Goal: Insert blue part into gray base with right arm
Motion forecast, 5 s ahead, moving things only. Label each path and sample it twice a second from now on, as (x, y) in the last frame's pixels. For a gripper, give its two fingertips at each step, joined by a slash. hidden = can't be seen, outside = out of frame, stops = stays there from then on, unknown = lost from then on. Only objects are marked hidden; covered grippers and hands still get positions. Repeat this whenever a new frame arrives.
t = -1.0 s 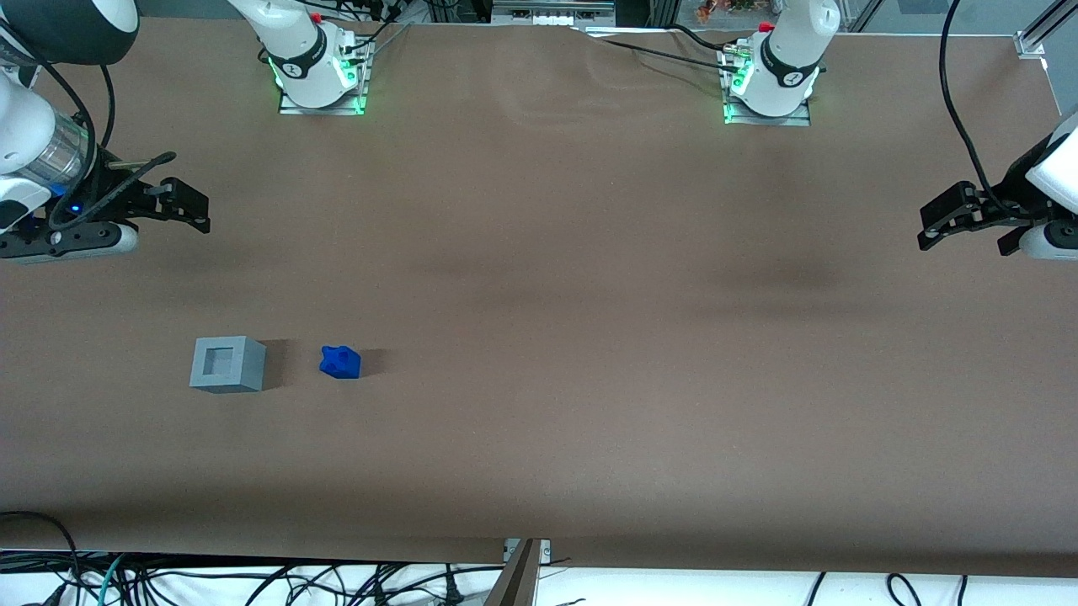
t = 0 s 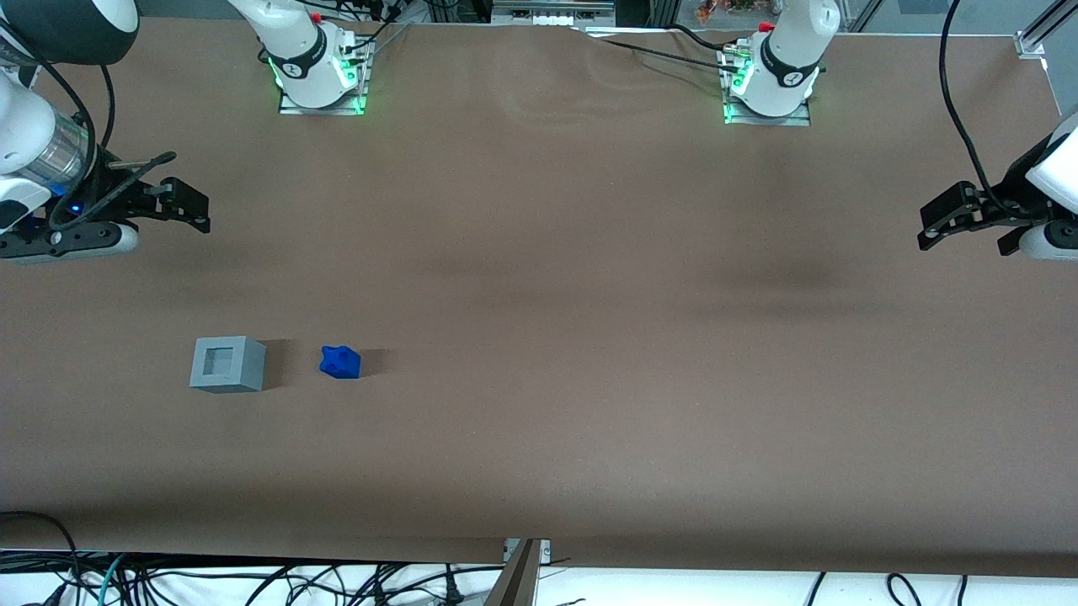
blue part: (340, 362) (340, 362) (340, 362) (340, 362) (340, 362) (341, 362) (343, 362) (326, 359) (284, 353) (246, 351) (215, 358)
gripper: (139, 235)/(204, 227) (139, 235)/(204, 227) (139, 235)/(204, 227) (183, 277)/(244, 270) (282, 352)/(330, 349) (303, 362)/(348, 361) (319, 361)/(359, 361) (331, 364)/(355, 363) (297, 360)/(323, 358) (203, 354)/(230, 348) (181, 361)/(208, 355)

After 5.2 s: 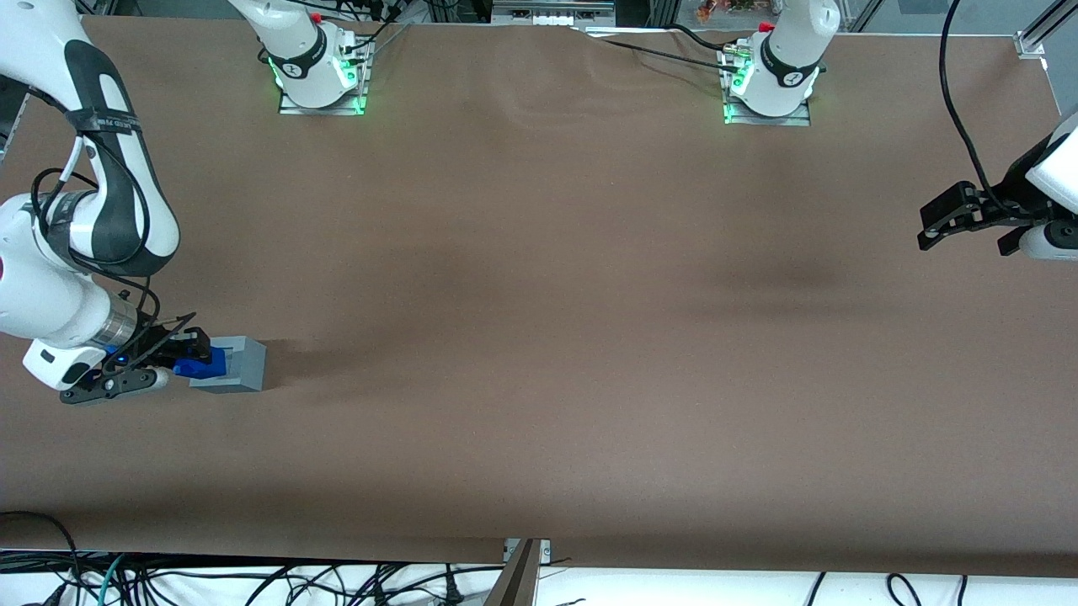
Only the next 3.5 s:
gripper: (182, 365)/(209, 360) (182, 365)/(208, 362) (181, 363)/(207, 360) (184, 362)/(210, 360) (185, 363)/(211, 361) (191, 363)/(217, 361) (173, 365)/(222, 362) (141, 305)/(200, 300)

